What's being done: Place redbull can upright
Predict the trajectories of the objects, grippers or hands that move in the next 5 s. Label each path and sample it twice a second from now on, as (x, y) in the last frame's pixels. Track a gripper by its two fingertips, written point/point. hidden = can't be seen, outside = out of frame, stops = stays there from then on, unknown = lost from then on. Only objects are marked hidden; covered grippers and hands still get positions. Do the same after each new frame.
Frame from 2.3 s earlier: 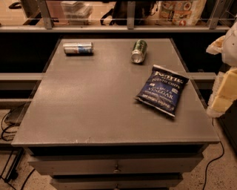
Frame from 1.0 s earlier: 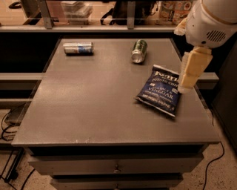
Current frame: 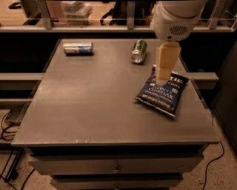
robot gripper with yellow fingers: (161, 82)/(152, 27) (139, 70)/(132, 26) (126, 66)/(121, 26) (117, 67)/(112, 28) (104, 68)/(100, 33) (91, 62)/(89, 32) (85, 62)/(82, 33) (80, 65)/(78, 37) (77, 67)/(74, 40) (78, 68)/(75, 41) (78, 69)/(76, 42)

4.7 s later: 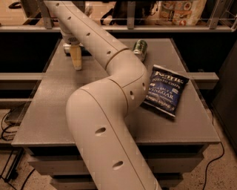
silver and blue Red Bull can: (78, 48) (80, 50) (84, 54) (87, 48) (90, 45) (93, 44) (95, 43) (92, 49) (89, 55) (86, 59) (81, 58)
robot gripper with yellow fingers: (78, 69)/(76, 42) (78, 68)/(76, 44) (78, 65)/(76, 49) (79, 56)/(78, 44) (80, 51)/(79, 40) (81, 48)/(81, 37) (82, 45)/(82, 33) (79, 50)/(81, 38) (76, 56)/(81, 43) (73, 59)/(79, 45) (69, 56)/(75, 43)

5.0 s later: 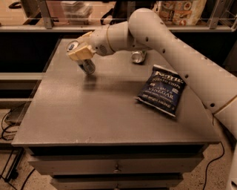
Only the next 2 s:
silver and blue Red Bull can: (81, 58) (79, 57) (80, 61) (83, 62) (86, 62)
robot gripper with yellow fingers: (69, 56)/(75, 43) (68, 55)/(75, 42) (69, 57)/(77, 45) (71, 59)/(81, 44) (69, 65)/(84, 42)

